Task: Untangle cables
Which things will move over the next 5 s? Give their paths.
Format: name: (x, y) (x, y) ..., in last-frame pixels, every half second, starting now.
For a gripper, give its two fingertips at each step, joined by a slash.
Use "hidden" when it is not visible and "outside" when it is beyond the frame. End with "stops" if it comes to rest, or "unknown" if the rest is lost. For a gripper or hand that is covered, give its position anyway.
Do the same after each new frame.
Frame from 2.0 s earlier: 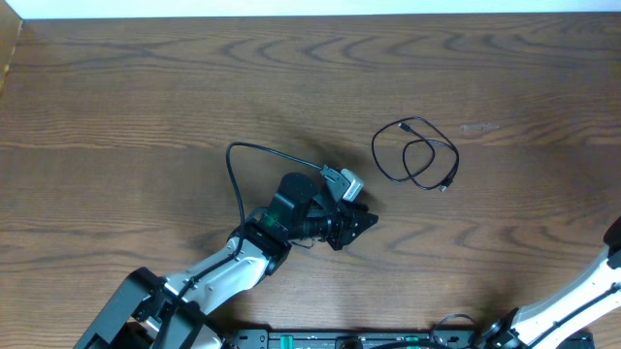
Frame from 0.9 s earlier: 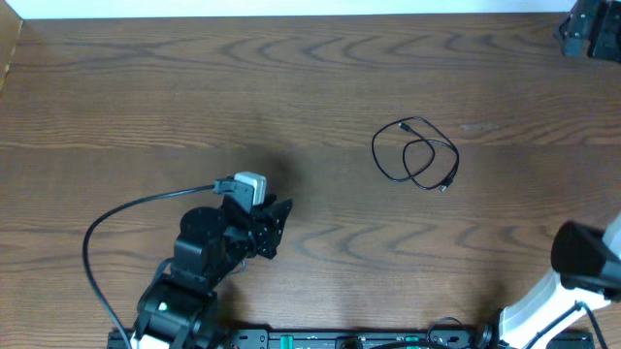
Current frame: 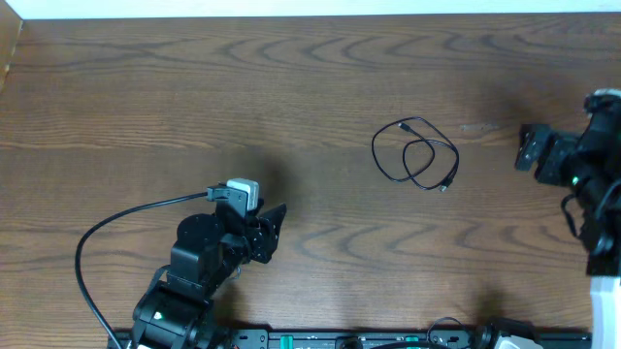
black USB cable: (418, 153) (418, 153) (418, 153) (418, 153) (418, 153) (418, 153) (406, 158) (388, 168) (377, 174) (378, 170) (381, 178)
robot's left gripper: (265, 200)/(285, 206) (244, 193)/(270, 197) (239, 197)/(272, 202) (237, 201)/(272, 207) (239, 203)/(274, 209) (239, 204)/(274, 210) (240, 205)/(275, 211) (240, 205)/(275, 211) (241, 205)/(275, 212) (279, 206)/(310, 222) (316, 192)/(339, 216)
robot's right gripper: (523, 130)/(584, 141) (458, 159)/(501, 149) (429, 170)/(469, 163) (442, 160)/(491, 163) (440, 157)/(487, 161) (425, 159)/(469, 163) (420, 158)/(444, 161) (397, 165)/(413, 165) (410, 175)/(410, 175) (405, 147)/(405, 147) (408, 149)/(408, 149)

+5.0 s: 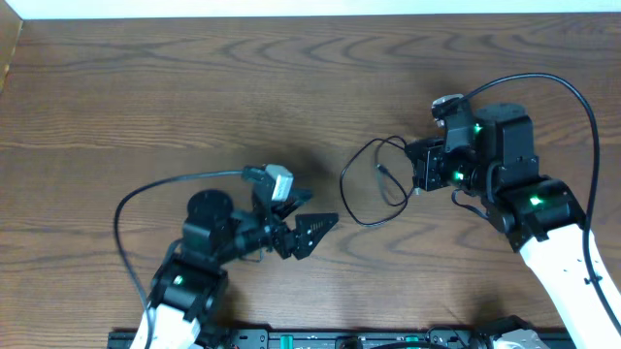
black USB cable: (381, 178) (383, 184) (386, 186) (374, 189) (356, 188) (326, 178) (318, 178) (312, 177) (305, 181) (351, 193) (411, 174)
robot's left gripper: (316, 192)/(339, 216) (342, 168)/(359, 188) (363, 174)/(375, 197) (376, 183)/(377, 184) (359, 157)/(359, 158) (334, 141)/(334, 142) (328, 145)/(328, 147) (326, 148)/(326, 150) (332, 154)/(334, 159) (331, 174)/(335, 179) (327, 193)/(332, 199)
robot's right gripper: (408, 149)/(408, 149) (411, 159)/(411, 159) (409, 164)/(409, 164) (406, 168)/(406, 168) (414, 187)/(463, 173) (382, 206)/(413, 172) (346, 217)/(361, 173) (324, 216)/(331, 191) (336, 194)/(336, 194) (388, 186)/(388, 186) (433, 161)/(433, 161)

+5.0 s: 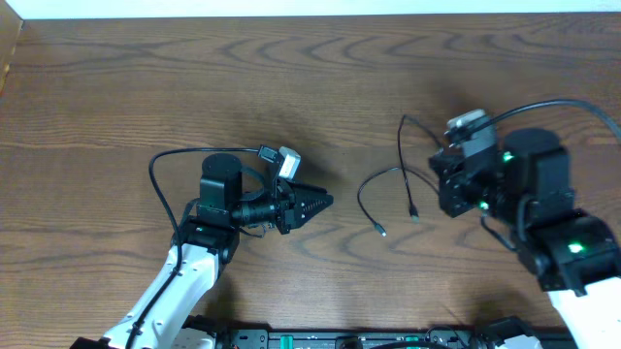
black USB cable: (411, 174) (452, 135) (468, 110) (518, 109) (591, 107) (615, 105) (612, 120) hidden hidden hidden (619, 101)
robot's left gripper: (327, 193)/(332, 199) (306, 186)/(313, 189) (293, 189)/(301, 192) (292, 191)/(300, 195) (295, 193)/(303, 197) (309, 202)/(317, 207) (310, 203)/(319, 208) (311, 202)/(319, 207) stops
robot's right gripper: (433, 161)/(433, 161) (481, 118)/(481, 118) (501, 82)/(501, 82) (572, 71)/(572, 71) outside outside outside outside outside outside outside

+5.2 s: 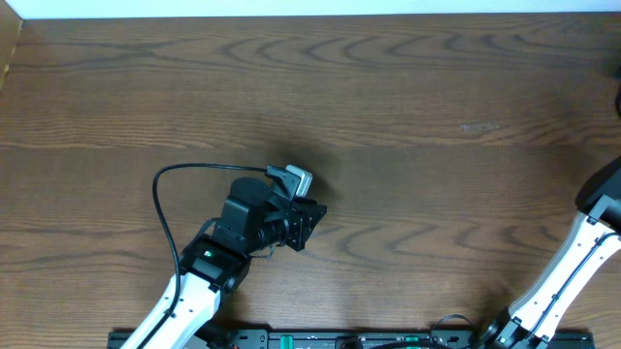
robot's left gripper: (318, 203)/(327, 208) (317, 202)/(326, 207) (309, 192)/(330, 204) (307, 195)/(340, 216) (305, 196)/(341, 217) (285, 201)/(324, 221) (264, 195)/(308, 213) (252, 191)/(299, 206) (244, 189)/(292, 200) (228, 185)/(279, 194) (216, 183)/(269, 190)
robot's right gripper: outside outside outside outside outside outside (562, 156)/(611, 190) (540, 144)/(595, 172) (551, 149)/(611, 175) (526, 155)/(583, 175) (521, 154)/(578, 169)

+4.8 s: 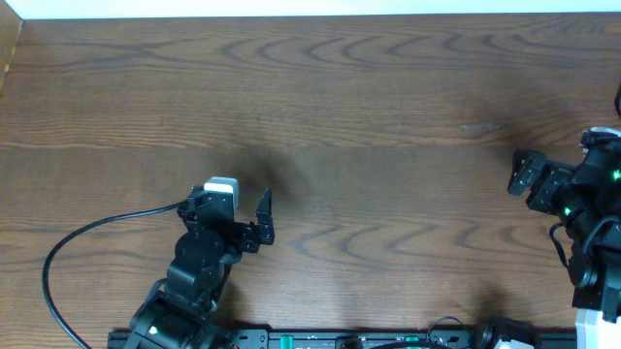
robot's left gripper: (217, 184)/(270, 190) (215, 184)/(268, 191) (200, 190)/(256, 198) (188, 196)/(246, 203) (182, 203)/(240, 210) (182, 206)/(240, 212) (184, 207)/(241, 213) (181, 211)/(238, 215) (183, 215)/(239, 222) (171, 229)/(229, 236) (171, 230)/(229, 236)
robot's right gripper: (518, 154)/(574, 170) (518, 157)/(577, 169) (506, 152)/(565, 157) (470, 155)/(530, 149) (447, 153)/(510, 142) (425, 162)/(484, 137) (459, 152)/(521, 138) (493, 159)/(559, 163) (480, 193)/(542, 191) (478, 211)/(538, 209) (474, 219)/(534, 215)

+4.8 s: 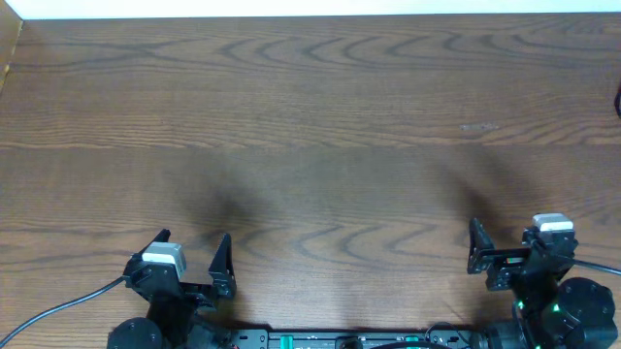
robot's left gripper: (171, 229)/(229, 236) (172, 230)/(229, 236) (176, 230)/(233, 238) (179, 233)/(235, 241) (180, 233)/(235, 241) (180, 233)/(235, 241) (173, 226)/(230, 232) (146, 226)/(202, 216) (143, 225)/(189, 203) (155, 229)/(197, 206) (148, 209)/(190, 188)
robot's right gripper: (473, 220)/(532, 218) (481, 227)/(542, 224) (481, 227)/(542, 224) (482, 234)/(542, 235) (476, 250)/(533, 252) stops

